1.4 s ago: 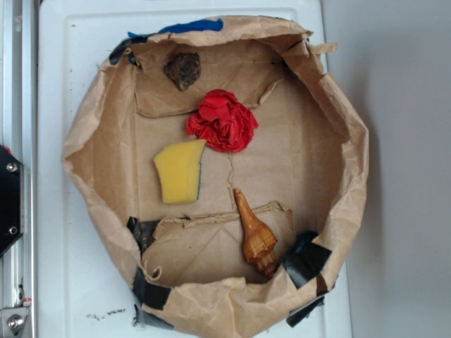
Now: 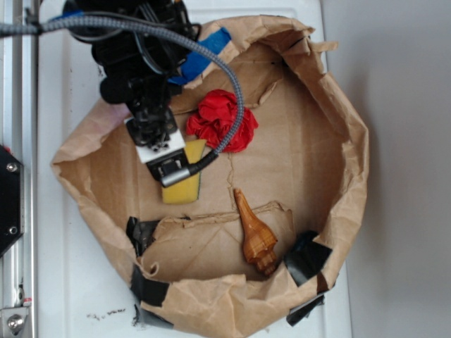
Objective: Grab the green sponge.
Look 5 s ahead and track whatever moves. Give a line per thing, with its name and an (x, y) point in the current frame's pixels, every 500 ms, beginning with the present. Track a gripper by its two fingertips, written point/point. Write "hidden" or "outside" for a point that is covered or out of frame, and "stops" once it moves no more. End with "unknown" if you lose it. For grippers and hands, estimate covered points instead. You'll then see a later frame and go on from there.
black robot gripper: (138, 130)/(166, 120) (143, 150)/(172, 140) (176, 200)/(204, 186) (187, 174)/(209, 153) (187, 170)/(209, 146) (192, 182)/(212, 158) (203, 192)/(224, 166) (187, 197)/(212, 165) (170, 193)/(195, 161) (166, 191)/(191, 160) (169, 190)/(192, 162)

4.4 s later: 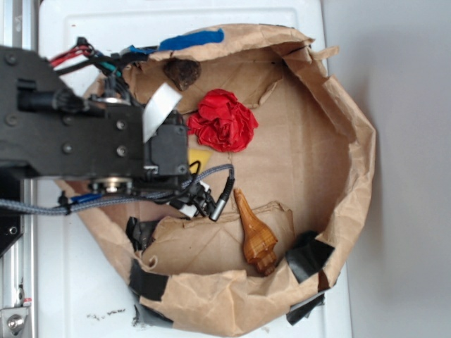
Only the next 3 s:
yellow and green sponge: (181, 174) (183, 175) (195, 185) (197, 186) (198, 187) hidden (200, 173)
black robot gripper: (165, 192)/(190, 159) (168, 190)/(191, 161) (186, 197)/(207, 173) (190, 199)/(212, 175) (194, 203)/(215, 180) (190, 200)/(213, 180) (189, 183)/(215, 165)

